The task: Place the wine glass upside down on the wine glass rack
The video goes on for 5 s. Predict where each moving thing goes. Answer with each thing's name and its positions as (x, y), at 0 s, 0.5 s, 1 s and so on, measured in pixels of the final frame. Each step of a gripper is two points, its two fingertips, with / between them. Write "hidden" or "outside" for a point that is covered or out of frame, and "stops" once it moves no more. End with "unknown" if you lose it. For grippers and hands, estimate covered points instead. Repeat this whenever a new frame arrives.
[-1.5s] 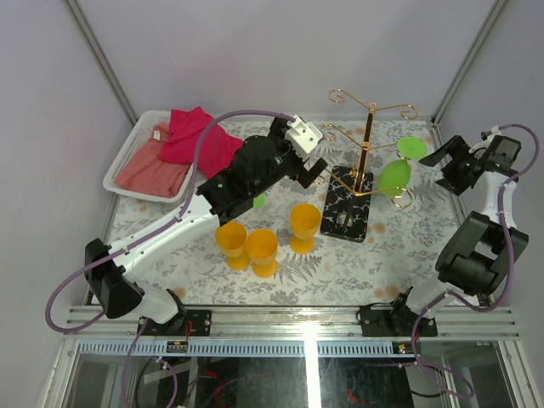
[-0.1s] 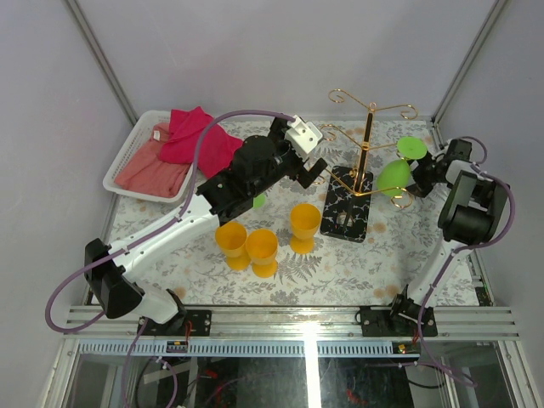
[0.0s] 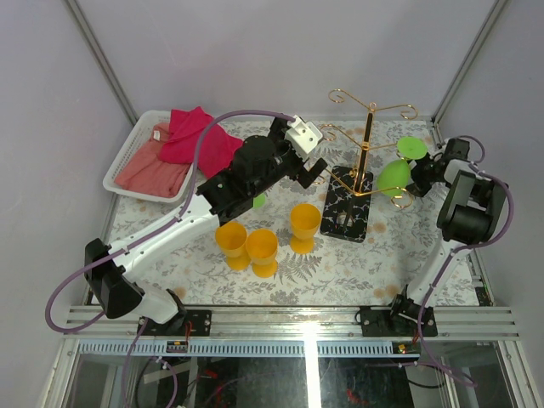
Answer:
green wine glass: (400, 167) (400, 167) (400, 167) (400, 168) (400, 168) (390, 166) (381, 162) (386, 163) (386, 162) (384, 160) (383, 159)
robot's right gripper: (389, 169)/(401, 188) (374, 164)/(387, 180) (364, 163)/(375, 179) (361, 171)/(373, 186) (359, 172)/(372, 187) (348, 172)/(362, 185) (339, 171)/(352, 183) (345, 171)/(357, 185) (382, 173)/(392, 192) (386, 194)/(401, 214) (374, 206)/(390, 223)

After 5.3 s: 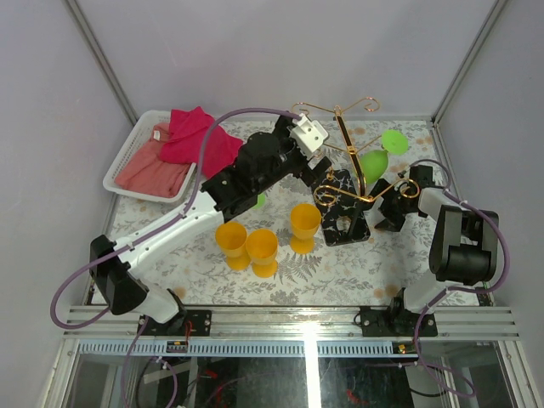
gold wine glass rack with black base: (350, 174) (350, 174) (349, 175) (342, 175) stops
robot's left gripper: (303, 130)/(327, 158) (300, 129)/(326, 157) (302, 128)/(328, 156) (304, 129)/(329, 157) (298, 124)/(325, 152) (291, 122)/(319, 149) (272, 114)/(303, 137) (219, 95)/(253, 103) (226, 134)/(256, 144) (229, 154)/(254, 164) (229, 163)/(247, 170)
robot's right gripper: (357, 211)/(375, 226) (356, 212)/(374, 228) (351, 218)/(368, 233) (338, 217)/(355, 233) (335, 217)/(352, 233) (358, 222)/(377, 240) (393, 223)/(413, 242) (423, 180)/(445, 198) (441, 143)/(466, 161) (443, 123)/(468, 139) (442, 123)/(467, 139)

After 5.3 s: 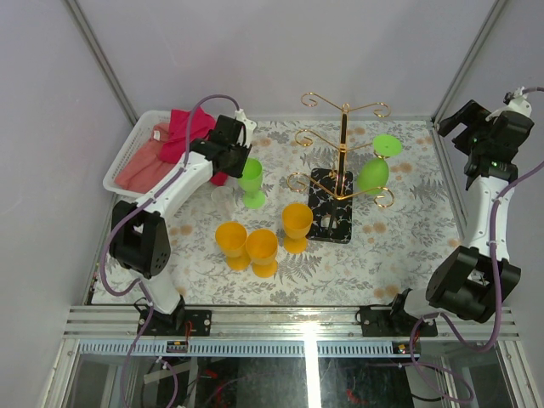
green wine glass: (251, 182) (243, 148) (234, 105) (256, 62) (286, 68) (289, 77) (296, 78) (298, 79) (299, 77) (299, 73) (297, 67)
robot's left gripper: (235, 170)/(240, 172) (233, 162)/(234, 162) (216, 97)/(217, 97) (231, 55)/(232, 56) (268, 70)/(269, 70) (268, 87)/(269, 87) (272, 87)/(272, 87) (275, 89)/(275, 89) (278, 89)/(279, 89) (278, 86)/(279, 86) (275, 94)/(282, 95)
robot's right gripper: (443, 122)/(468, 138) (448, 116)/(468, 136) (445, 109)/(463, 126) (392, 71)/(407, 83) (343, 52)/(351, 67) (321, 52)/(326, 66) (311, 51)/(315, 65) (302, 57)/(305, 70) (299, 59)/(301, 68) (301, 57)/(301, 60) (297, 40)/(298, 40)

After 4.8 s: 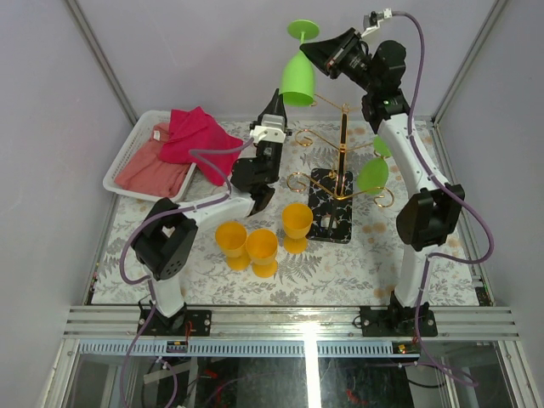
green wine glass: (299, 68) (293, 65) (308, 67) (367, 68) (409, 91) (422, 113) (422, 129) (408, 137) (397, 141) (390, 140) (379, 140)
robot's left gripper: (279, 89)/(280, 89) (270, 95)/(282, 97) (260, 109)/(280, 113) (256, 111)/(277, 116) (258, 112)/(279, 117) (258, 111)/(279, 116) (261, 106)/(282, 111) (262, 104)/(283, 109) (263, 102)/(284, 107) stops
robot's right gripper: (301, 48)/(301, 48) (296, 44)/(296, 45) (313, 47)/(314, 47) (375, 43)/(376, 43) (423, 73)/(424, 73) (442, 100)/(443, 100) (429, 111)/(430, 111) (410, 123)/(410, 122) (394, 125)/(394, 124) (390, 124)/(391, 123) (382, 127)/(383, 126)

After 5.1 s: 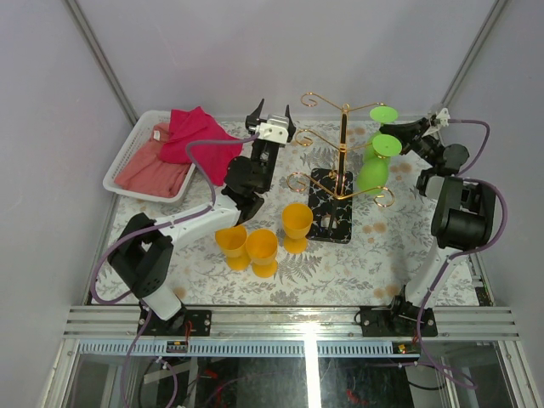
robot's left gripper: (266, 100)/(287, 105) (266, 100)/(287, 105) (265, 99)/(287, 104) (266, 100)/(287, 105) (265, 99)/(286, 105) (265, 99)/(286, 105) (265, 99)/(286, 105) (264, 100)/(286, 105) (247, 92)/(279, 99) (222, 94)/(257, 100) (208, 148)/(239, 151)
robot's right gripper: (381, 127)/(382, 126) (375, 125)/(376, 125) (373, 119)/(374, 119) (379, 117)/(379, 116) (386, 120)/(386, 120) (381, 124)/(382, 123) (374, 132)/(383, 125) (395, 133)/(407, 126) (431, 118)/(452, 117) (455, 116)/(476, 127) (437, 91)/(460, 101)

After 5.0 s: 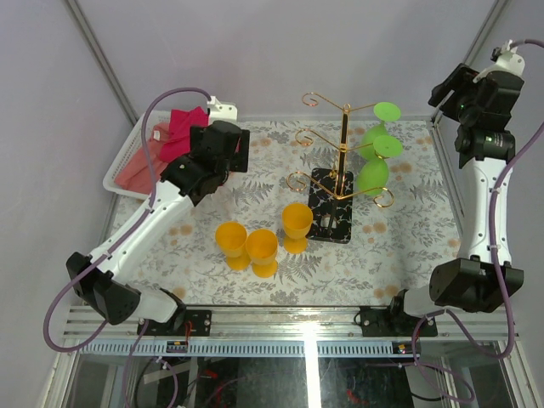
clear wine glass: (225, 207) (225, 207) (225, 207) (225, 207) (225, 206) (220, 194) (201, 119) (233, 93) (248, 87) (251, 85) (258, 87)
robot's left gripper: (207, 153)/(238, 156) (194, 181)/(225, 181) (197, 192)/(226, 192) (204, 196)/(222, 197) (215, 197)/(216, 197) (204, 189)/(205, 189) (187, 122)/(188, 122) (213, 103)/(214, 103) (228, 102)/(230, 102) (230, 101)/(231, 101) (237, 102)/(238, 103)
robot's right gripper: (436, 89)/(459, 99) (412, 90)/(432, 97) (403, 89)/(418, 94) (399, 95)/(413, 99) (398, 95)/(413, 99) (378, 90)/(392, 91) (336, 76)/(346, 80) (292, 71)/(297, 80) (272, 60)/(275, 71) (263, 66)/(267, 76) (252, 74)/(255, 83)

